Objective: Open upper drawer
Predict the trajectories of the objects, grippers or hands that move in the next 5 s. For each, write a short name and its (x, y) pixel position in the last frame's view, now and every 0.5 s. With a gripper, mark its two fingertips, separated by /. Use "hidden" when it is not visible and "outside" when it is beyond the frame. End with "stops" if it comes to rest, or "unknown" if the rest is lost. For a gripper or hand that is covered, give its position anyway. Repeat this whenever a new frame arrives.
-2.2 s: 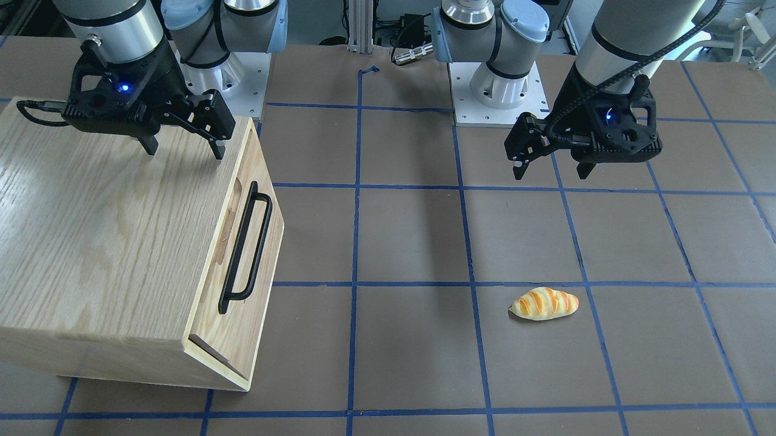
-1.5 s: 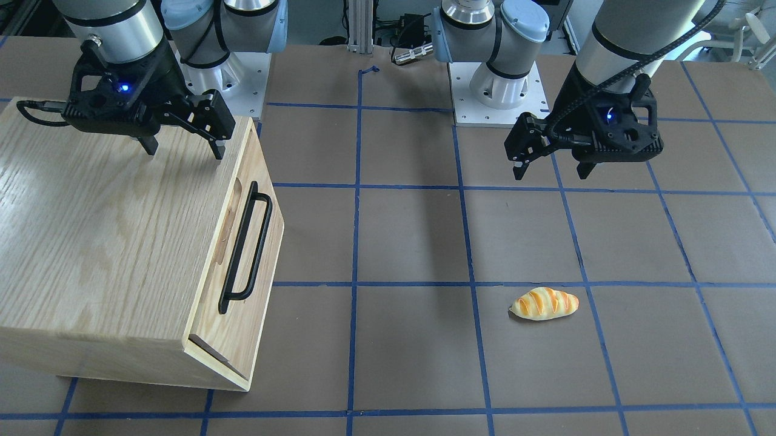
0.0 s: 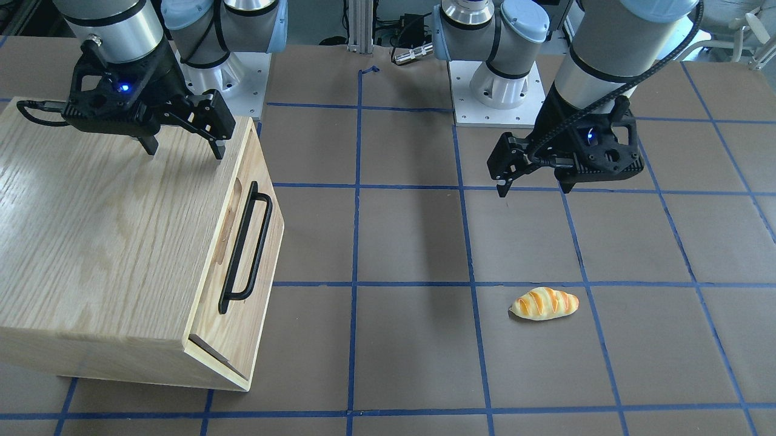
robot's left gripper: (559, 189)/(502, 193) (497, 204)/(440, 209) (426, 212)/(367, 216) (374, 233)/(314, 231) (336, 236)/(276, 230) (317, 237)/(258, 229) (310, 238)/(252, 230) (310, 240)/(252, 233) (312, 243)/(254, 235) (315, 244)/(257, 237) (321, 247)/(264, 241)

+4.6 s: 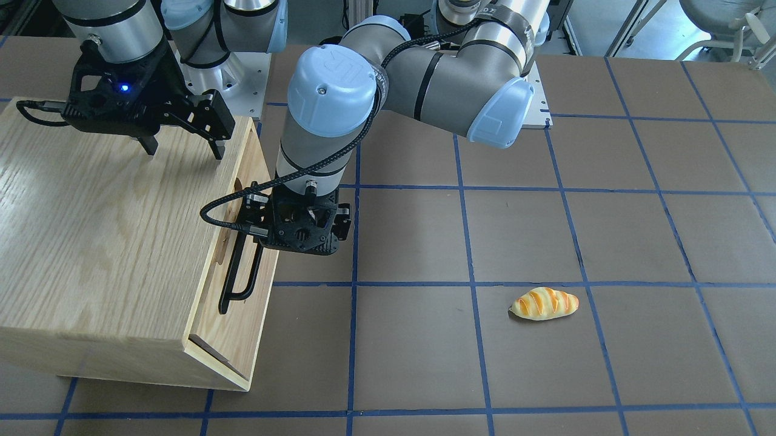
wooden upper drawer with black handle: (236, 248) (239, 248) (242, 248) (244, 248) (244, 248) (245, 248) (246, 248) (247, 248) (250, 249) (257, 251) (264, 252)
robot's left gripper: (316, 245)/(258, 238) (323, 248)/(266, 241) (332, 250)/(275, 244) (340, 246)/(283, 242) (344, 245)/(287, 241) (339, 239)/(281, 235) (336, 237)/(278, 232) (341, 241)/(283, 237) (349, 244)/(292, 241) (364, 247)/(307, 246) (380, 253)/(323, 254)

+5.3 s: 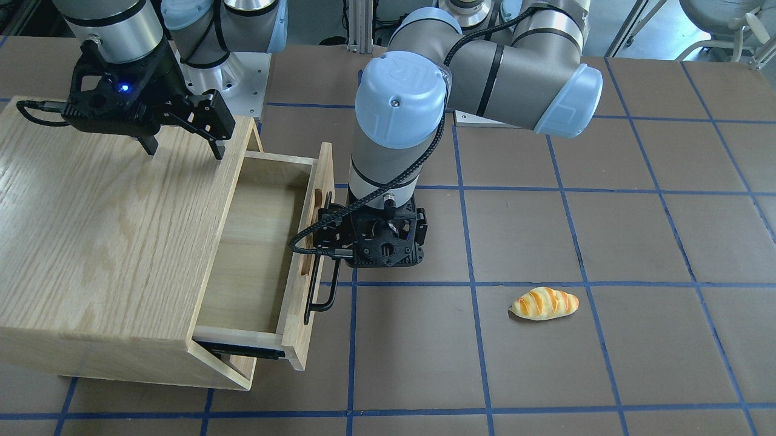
wooden upper drawer with black handle: (268, 253) (272, 253) (276, 253) (280, 254) (283, 254) stops
robot's left gripper: (393, 256)/(337, 257) (402, 254)/(346, 257) (406, 245)/(350, 249) (417, 243)/(360, 248) (426, 244)/(370, 249) (433, 238)/(376, 245) (454, 216)/(393, 223) (551, 220)/(487, 222) (603, 223)/(541, 224) (608, 204)/(545, 205) (599, 193)/(538, 193)

